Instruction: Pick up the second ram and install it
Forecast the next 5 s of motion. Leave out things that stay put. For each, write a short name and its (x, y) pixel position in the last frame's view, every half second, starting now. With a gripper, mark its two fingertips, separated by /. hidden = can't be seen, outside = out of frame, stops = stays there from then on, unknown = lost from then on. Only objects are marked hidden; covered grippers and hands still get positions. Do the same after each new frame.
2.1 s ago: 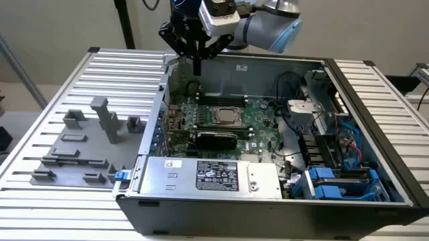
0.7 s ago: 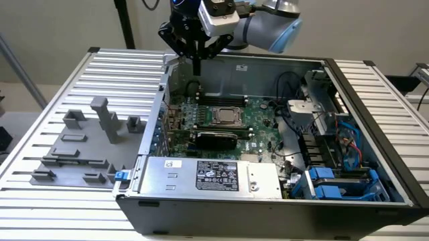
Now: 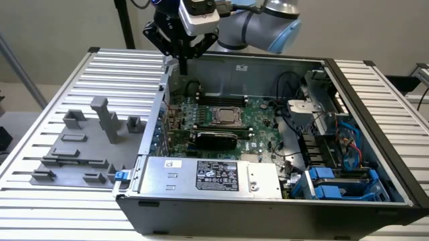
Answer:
gripper: (183, 73)/(183, 73) (172, 72)/(171, 72) (160, 72)/(160, 72) (148, 72)/(148, 72) (137, 71)/(136, 71) (125, 72)/(124, 72) (113, 72)/(112, 72) (101, 74)/(100, 74) (89, 75)/(89, 75) (78, 78)/(78, 78) (68, 81)/(67, 81)

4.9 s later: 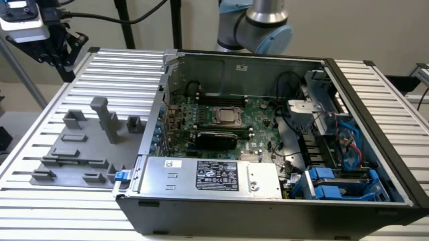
gripper: (69, 80)/(69, 80) (63, 86)/(63, 86) (58, 93)/(58, 93) (57, 97)/(56, 97) (57, 97)/(56, 97) (57, 97)/(56, 97) (56, 97)/(56, 97) (56, 98)/(56, 98) (57, 100)/(56, 100) (57, 101)/(57, 101) (58, 103)/(58, 103)

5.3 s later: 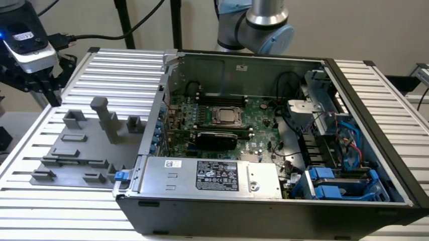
gripper: (59, 104)/(58, 104) (60, 105)/(59, 106) (60, 107)/(60, 107) (61, 109)/(61, 109) (62, 110)/(62, 110) (63, 112)/(63, 112) (64, 113)/(63, 114) (65, 115)/(64, 115) (65, 116)/(65, 117) stops

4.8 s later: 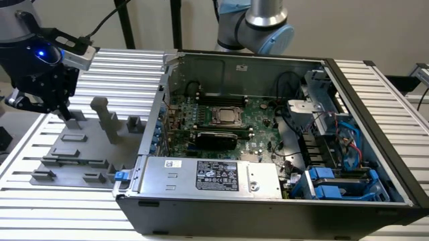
gripper: (66, 118)/(66, 118) (67, 119)/(67, 119) (67, 120)/(67, 120) (68, 121)/(68, 121) (67, 121)/(66, 122) (64, 123)/(64, 123) (61, 124)/(61, 125) (59, 127)/(58, 128) (60, 131)/(60, 131) (61, 133)/(61, 134) (63, 136)/(62, 136)

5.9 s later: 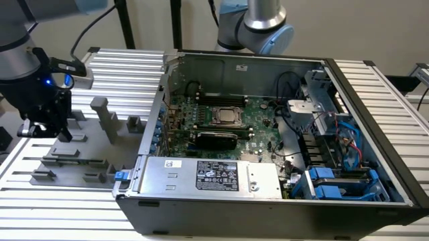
gripper: (67, 141)/(66, 141) (69, 141)/(64, 149) (72, 142)/(64, 154) (73, 145)/(66, 157) (74, 148)/(67, 160) (75, 151)/(68, 163) (76, 152)/(70, 164) (78, 154)/(72, 166) stops

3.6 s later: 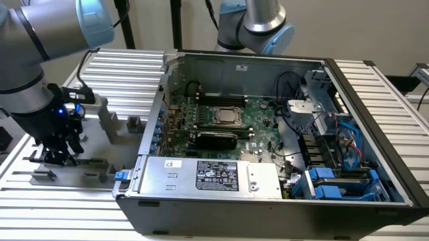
gripper: (78, 154)/(72, 166) (79, 155)/(73, 167) (80, 155)/(74, 167) (79, 156)/(75, 165) (79, 158)/(76, 164) (79, 158)/(76, 165) (79, 159)/(76, 165) (78, 160)/(76, 164) (77, 161)/(76, 163) stops

